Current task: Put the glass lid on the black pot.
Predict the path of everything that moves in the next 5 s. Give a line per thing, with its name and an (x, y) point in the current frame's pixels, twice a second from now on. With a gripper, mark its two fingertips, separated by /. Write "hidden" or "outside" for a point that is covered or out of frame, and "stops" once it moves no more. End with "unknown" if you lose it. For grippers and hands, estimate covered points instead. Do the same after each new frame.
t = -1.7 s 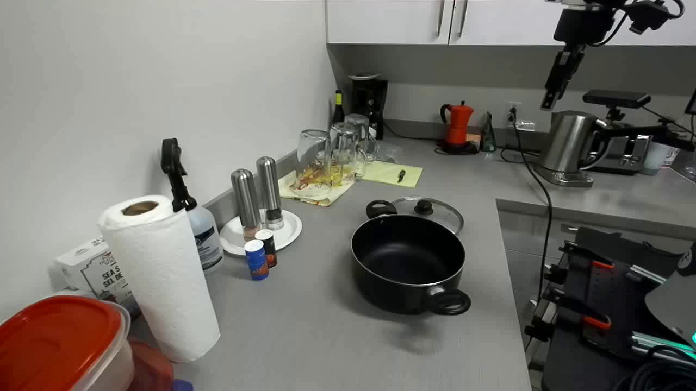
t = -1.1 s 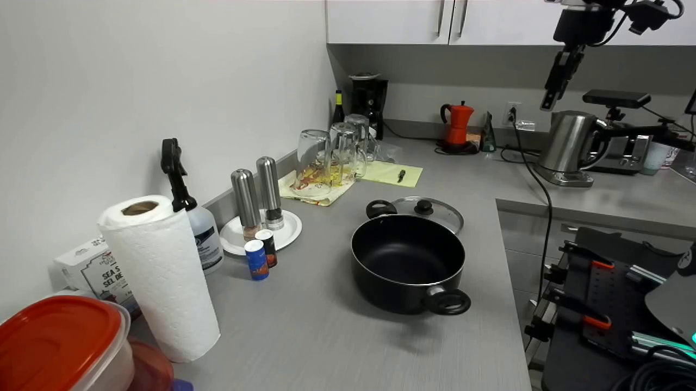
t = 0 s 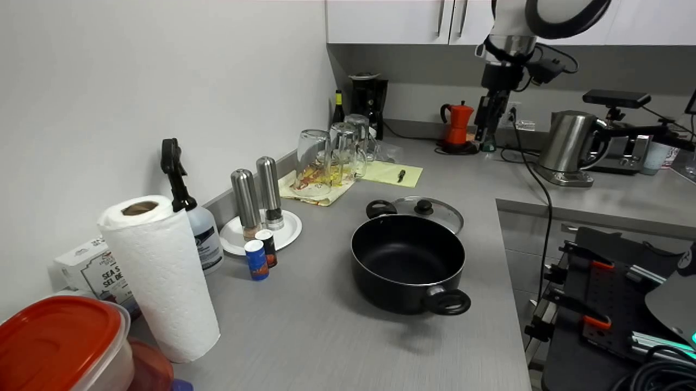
glass lid with black knob: (423, 216) (423, 216) (423, 216) (423, 216) (423, 216) (423, 216) (423, 216) (424, 216) (425, 216) (425, 209) (430, 190)
gripper: (490, 132)/(478, 142) (460, 155)/(446, 164) (444, 174)/(430, 183) (436, 185)/(421, 195) (431, 193)/(416, 202) (430, 196)/(415, 206) (430, 196)/(415, 206) (431, 199)/(417, 208) (427, 203)/(420, 208) (427, 198)/(419, 204) (433, 176)/(425, 180)

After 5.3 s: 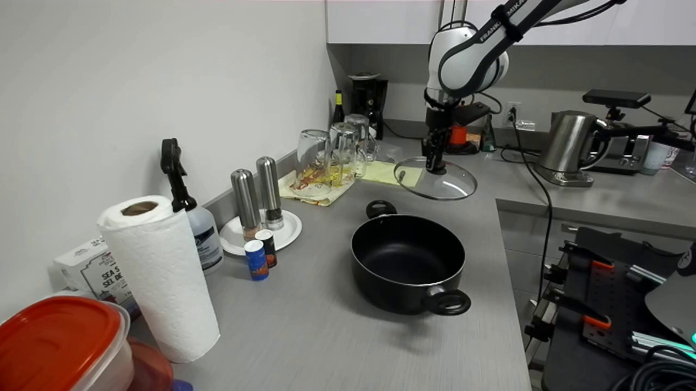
glass lid with black knob: (435, 178) (431, 183) (426, 187) (423, 193) (421, 207) (419, 221) (416, 232) (412, 241) stops
gripper: (438, 164)/(430, 169) (439, 155)/(432, 161) (428, 162)/(423, 169) (420, 173)/(418, 181) (417, 184)/(416, 195) (414, 198)/(414, 209) (410, 208)/(412, 220) (405, 216)/(407, 229) (402, 222)/(404, 235) (402, 220)/(403, 233) (403, 217)/(404, 229)

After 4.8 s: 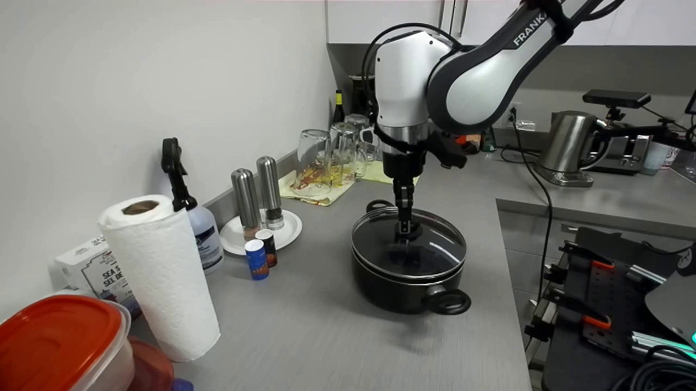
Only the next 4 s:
gripper: (403, 218)/(404, 230) (403, 218)/(404, 230) (402, 221)/(404, 233) (403, 222)/(405, 234) (403, 222)/(405, 234) (400, 223)/(401, 235) (396, 220)/(397, 237) (392, 207)/(393, 229) unknown

